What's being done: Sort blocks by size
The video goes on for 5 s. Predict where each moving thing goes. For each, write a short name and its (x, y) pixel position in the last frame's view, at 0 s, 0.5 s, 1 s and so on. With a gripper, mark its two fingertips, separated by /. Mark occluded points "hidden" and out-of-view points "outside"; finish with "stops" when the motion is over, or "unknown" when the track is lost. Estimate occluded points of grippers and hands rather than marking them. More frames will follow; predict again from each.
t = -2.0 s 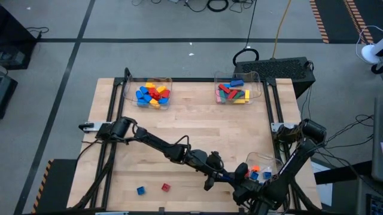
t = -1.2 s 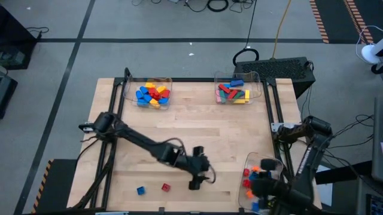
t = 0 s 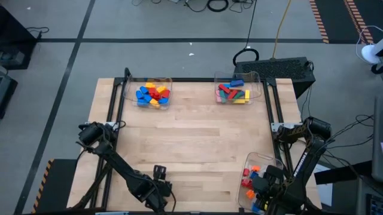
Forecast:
red cube: hidden hidden hidden (204, 179) (206, 178) (208, 178) (212, 177) (245, 177) (247, 177) (249, 178) (251, 182)
robot's left gripper: (165, 179)/(163, 191) (167, 180)/(164, 192) (171, 180)/(170, 186) (201, 180)/(199, 186) (208, 176)/(206, 182) (210, 176)/(207, 182) (213, 170)/(209, 180) (203, 157)/(203, 168) (191, 156)/(192, 167) (179, 158)/(180, 170) (170, 161)/(171, 172)
robot's right gripper: (257, 189)/(260, 180) (255, 188)/(259, 179) (250, 187)/(253, 177) (222, 193)/(220, 184) (212, 181)/(208, 173) (209, 181)/(205, 175) (211, 179)/(210, 176) (244, 178)/(244, 174) (249, 178)/(250, 175) (248, 179)/(249, 176) (247, 181)/(249, 173)

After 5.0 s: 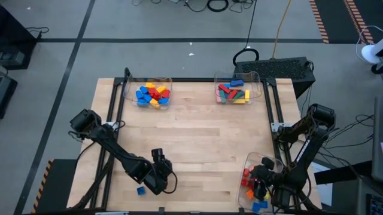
blue cube: (141, 191) hidden hidden hidden hidden hidden (200, 176) (200, 177) (201, 176) (203, 176) (213, 173)
robot's left gripper: (170, 161)/(171, 172) (162, 173)/(163, 184) (140, 183)/(143, 194) (140, 184)/(143, 195) (147, 183)/(148, 188) (182, 179)/(182, 184) (199, 174)/(198, 179) (203, 176)/(202, 181) (203, 176)/(202, 181) (205, 175)/(203, 179) (205, 167)/(203, 177)
robot's right gripper: (247, 181)/(249, 173) (247, 173)/(250, 166) (244, 171)/(247, 165) (242, 169)/(245, 162) (239, 169)/(242, 162) (224, 180)/(225, 172) (210, 178)/(208, 170) (204, 180)/(201, 173) (202, 179)/(200, 173) (201, 178)/(198, 171) (205, 172)/(205, 169)

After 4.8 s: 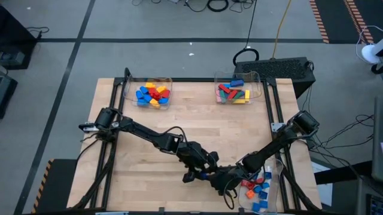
red cube: (250, 185) (250, 185) (250, 185) (255, 185) (257, 186) hidden (259, 187) stops
blue cube: (203, 176) (227, 170) hidden hidden hidden hidden (274, 194) stops
small blue block: (257, 189) hidden (256, 188) (261, 189) (264, 190) stops
clear bin of small blocks: (261, 183) (261, 183) (261, 183) (265, 183) (269, 184) stops
robot's left gripper: (206, 172)/(204, 179) (201, 154)/(199, 167) (182, 153)/(182, 166) (181, 153)/(182, 166) (178, 147)/(180, 159) (166, 144)/(171, 156) (161, 141)/(165, 148) (162, 131)/(162, 131) (169, 121)/(169, 121) (160, 116)/(160, 117) (156, 117)/(156, 117)
robot's right gripper: (201, 176)/(200, 173) (224, 172)/(224, 169) (255, 191)/(256, 186) (275, 201)/(276, 193) (276, 194)/(277, 187) (243, 173)/(244, 166) (238, 156)/(238, 155) (240, 138)/(241, 138) (229, 130)/(229, 130) (232, 119)/(232, 119) (238, 119)/(238, 119)

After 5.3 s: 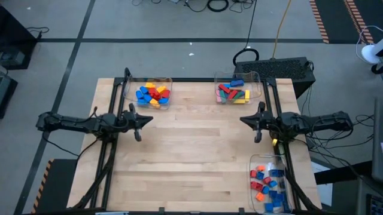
robot's left gripper: (154, 118)/(154, 118) (152, 118)/(152, 119) (150, 118)/(150, 118) (150, 124)/(150, 124) (151, 127)/(151, 127) stops
robot's right gripper: (239, 119)/(239, 119) (239, 121)/(239, 121) (239, 122)/(239, 122) (239, 123)/(239, 123) (238, 132)/(238, 132) stops

